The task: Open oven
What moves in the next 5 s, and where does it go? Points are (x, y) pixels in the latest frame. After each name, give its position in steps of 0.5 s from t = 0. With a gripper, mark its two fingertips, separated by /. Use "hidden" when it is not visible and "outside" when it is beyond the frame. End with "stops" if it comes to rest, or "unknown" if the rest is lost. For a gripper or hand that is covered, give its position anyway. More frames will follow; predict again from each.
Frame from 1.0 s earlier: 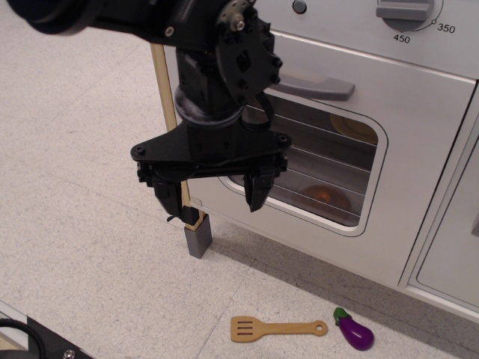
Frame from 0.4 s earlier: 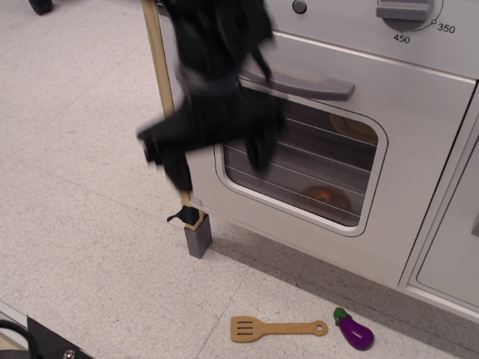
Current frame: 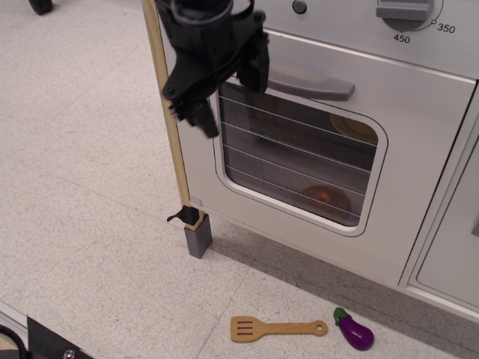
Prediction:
white oven door with window: (305, 142) (305, 142) (305, 142) (301, 153) (293, 171) (286, 177) (290, 174) (282, 179) (244, 200) (161, 217) (130, 220)
black robot gripper: (213, 136)/(260, 91) (240, 121)/(267, 71) (271, 124)/(287, 73) (256, 138)/(281, 87) (225, 152)/(262, 102) (209, 144)/(255, 99) (281, 108)/(329, 58) (309, 177)/(357, 131) (222, 200)/(283, 155) (106, 177)/(176, 146) (95, 136)/(171, 104)

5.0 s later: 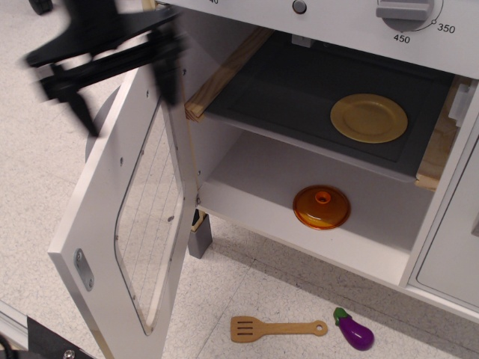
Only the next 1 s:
white oven door with window: (130, 220) (130, 220) (120, 218)
black robot gripper: (95, 136)/(171, 104) (156, 198)/(226, 169) (133, 230)/(198, 204)

